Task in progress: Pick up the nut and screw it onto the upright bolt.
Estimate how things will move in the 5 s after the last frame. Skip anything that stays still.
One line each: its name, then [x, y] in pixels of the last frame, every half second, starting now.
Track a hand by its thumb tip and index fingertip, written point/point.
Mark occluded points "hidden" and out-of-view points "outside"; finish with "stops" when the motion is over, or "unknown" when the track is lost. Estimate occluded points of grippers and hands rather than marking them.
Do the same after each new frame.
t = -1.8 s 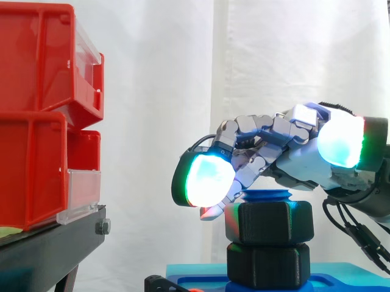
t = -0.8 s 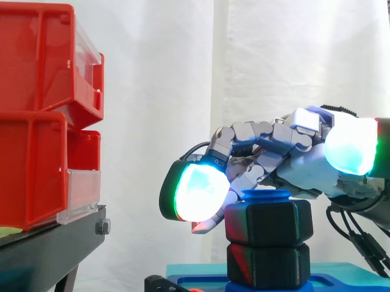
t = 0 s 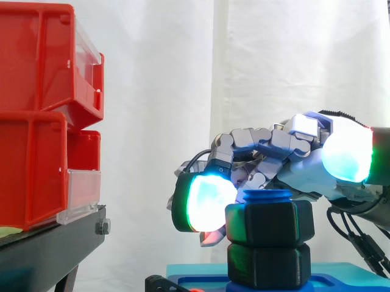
robot hand with glowing fingertips: [344, 154]/[209, 214] [339, 155]/[216, 213] [335, 155]/[224, 214] [333, 155]/[236, 220] [335, 148]/[228, 214] [340, 136]/[205, 197] [351, 141]/[196, 201] [353, 148]/[199, 212] [346, 153]/[208, 215] [340, 157]/[232, 224] [334, 155]/[236, 222]

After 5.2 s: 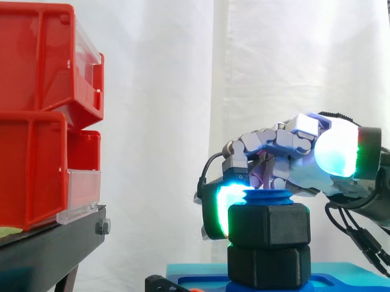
robot hand with glowing fingertips: [333, 152]/[238, 221] [341, 156]/[228, 219] [349, 159]/[218, 217] [356, 163]/[207, 215] [349, 160]/[215, 212] [342, 169]/[233, 219] [341, 164]/[240, 212] [351, 154]/[237, 195] [356, 160]/[233, 196] [355, 174]/[229, 210] [353, 189]/[224, 224]

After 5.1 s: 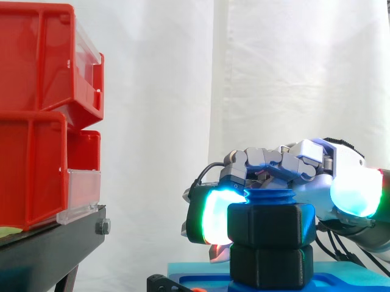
robot hand with glowing fingertips: [353, 192]/[224, 226] [352, 190]/[229, 225] [352, 190]/[230, 226] [352, 190]/[227, 224] [350, 125]/[216, 157] [349, 92]/[219, 122] [320, 109]/[218, 151] [294, 120]/[218, 176] [282, 121]/[217, 187] stops

